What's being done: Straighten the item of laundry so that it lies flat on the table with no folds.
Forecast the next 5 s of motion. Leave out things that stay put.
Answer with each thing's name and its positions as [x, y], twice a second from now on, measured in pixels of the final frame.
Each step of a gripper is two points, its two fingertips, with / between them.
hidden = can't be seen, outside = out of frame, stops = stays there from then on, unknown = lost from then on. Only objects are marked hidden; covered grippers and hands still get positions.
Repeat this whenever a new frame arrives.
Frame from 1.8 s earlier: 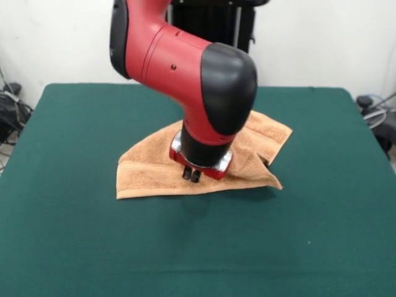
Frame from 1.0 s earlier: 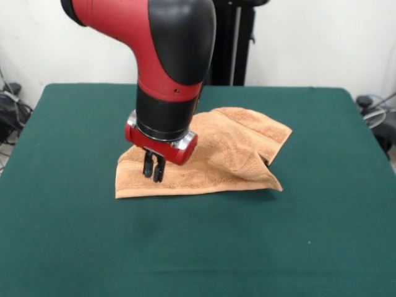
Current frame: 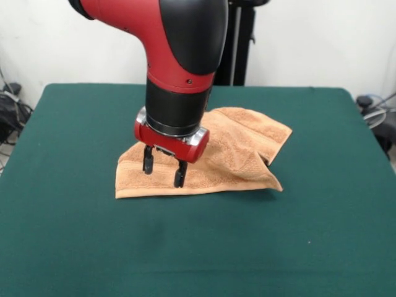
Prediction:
gripper: [174, 185]/[151, 175] [177, 185]/[154, 176] [178, 186]/[155, 176] [189, 186]/[166, 177] [193, 188]/[170, 179] [202, 185]/[180, 177] [216, 172]/[194, 164] [221, 159]/[199, 151] [228, 155]/[204, 147] [244, 158]/[221, 151] [241, 162]/[219, 156]

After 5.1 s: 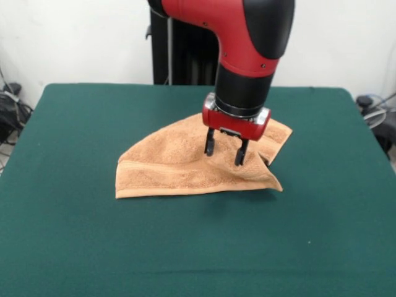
gripper: [238, 163]/[216, 157] [238, 165]/[216, 158] [245, 163]/[223, 157] [242, 164]/[219, 158] [239, 169]/[216, 162] [264, 164]/[241, 158] [247, 156]/[225, 151] [204, 138]/[184, 132] [216, 131]/[196, 125] [226, 131]/[206, 126] [231, 130]/[210, 125]

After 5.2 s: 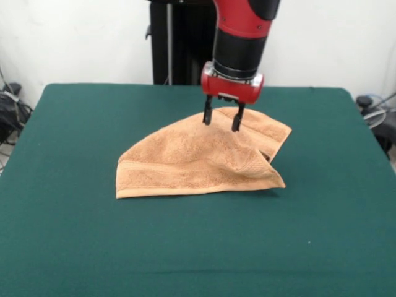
gripper: [235, 130]/[214, 125] [246, 139]/[224, 135] [248, 150]/[226, 146] [248, 151]/[226, 147] [248, 148]/[226, 144] [252, 141]/[229, 137] [264, 135]/[242, 132] [266, 135]/[244, 132] [264, 137]/[243, 134] [265, 139]/[243, 136] [264, 144]/[243, 140]

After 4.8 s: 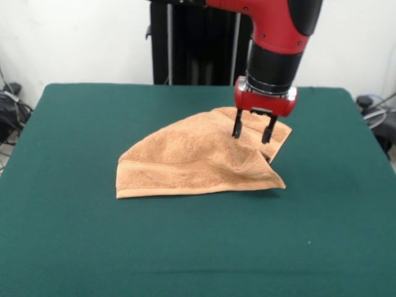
gripper: [264, 142]/[243, 138] [267, 144]/[245, 140] [270, 150]/[247, 146] [261, 159]/[238, 154] [256, 160]/[233, 155] [267, 160]/[245, 156] [271, 160]/[248, 155] [268, 159]/[249, 155] [253, 155]/[253, 155] [249, 154]/[249, 154] [248, 154]/[248, 154]

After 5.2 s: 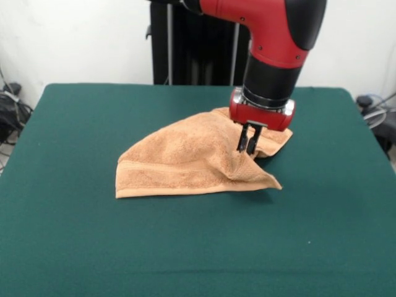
gripper: [248, 153]/[248, 153] [246, 150]/[246, 150] [246, 150]/[246, 150] [246, 150]/[246, 150] [255, 152]/[237, 148] [259, 152]/[237, 147] [262, 151]/[240, 146] [259, 151]/[237, 146] [257, 152]/[235, 147] [256, 152]/[235, 147] [254, 155]/[233, 150]

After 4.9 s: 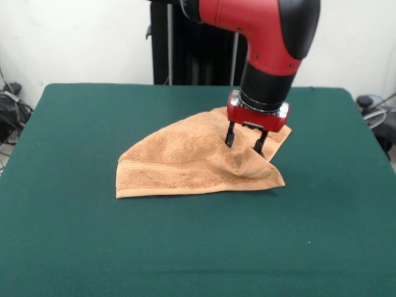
gripper: [255, 154]/[234, 149] [255, 157]/[235, 152] [246, 155]/[246, 155] [246, 156]/[246, 156] [247, 155]/[247, 155] [248, 155]/[248, 155] [258, 152]/[258, 152] [257, 143]/[257, 143] [248, 136]/[248, 136] [243, 132]/[243, 132] [245, 132]/[245, 132]

